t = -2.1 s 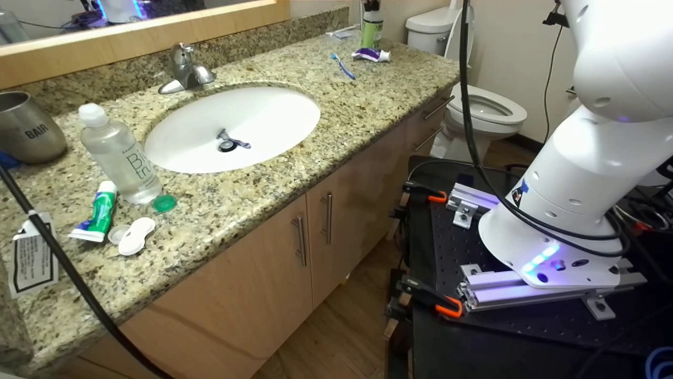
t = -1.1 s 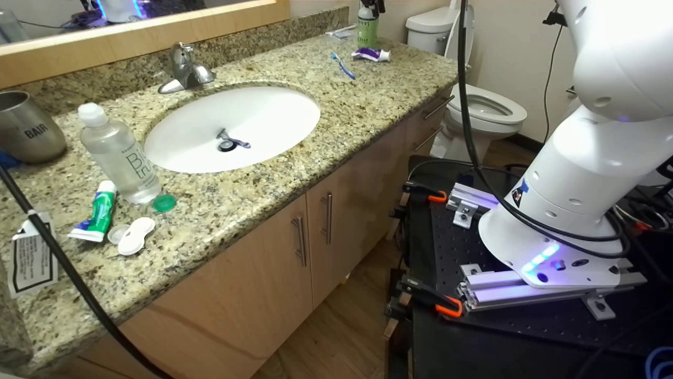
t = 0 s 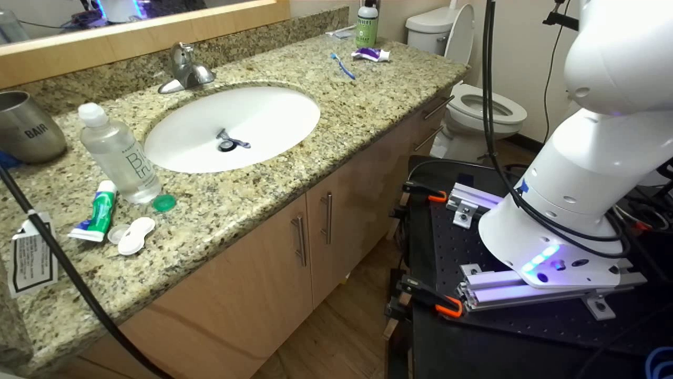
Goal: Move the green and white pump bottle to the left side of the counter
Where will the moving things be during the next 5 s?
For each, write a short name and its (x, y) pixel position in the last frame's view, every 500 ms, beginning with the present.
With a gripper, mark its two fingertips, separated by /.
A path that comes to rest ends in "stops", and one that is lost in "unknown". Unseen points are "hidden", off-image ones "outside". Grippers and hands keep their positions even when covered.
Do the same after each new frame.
black robot gripper: outside outside outside outside outside outside (360, 5)/(383, 8) (364, 5)/(375, 6) (357, 0)/(369, 2) outside outside

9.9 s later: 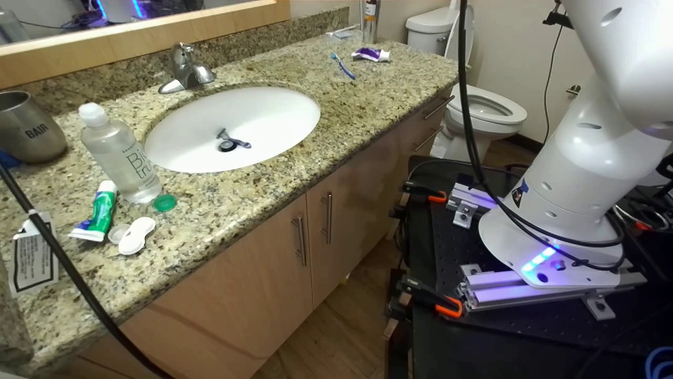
green and white pump bottle: hidden hidden (182, 1) (140, 4) (121, 13) (131, 51) (114, 74) (136, 72) (122, 81) (110, 88) (110, 88)
black robot gripper: outside outside outside outside outside (108, 25)/(129, 22) (91, 52)/(113, 49) (116, 50)/(136, 48) (104, 59)/(120, 55) (94, 65)/(108, 60) (95, 66)/(106, 59)

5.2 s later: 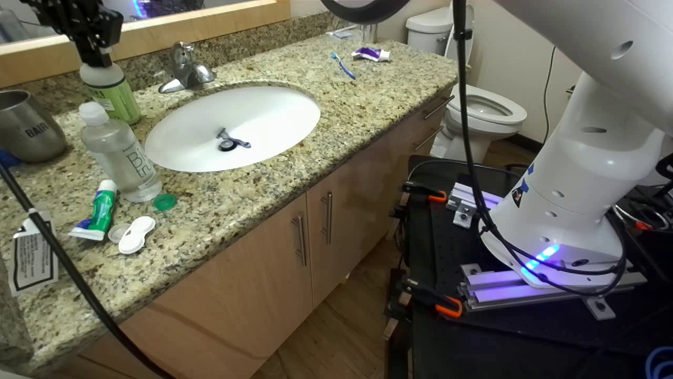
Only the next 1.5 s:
black robot gripper: (96, 66)/(105, 59) (96, 66)/(105, 55) (81, 32)/(88, 23) outside

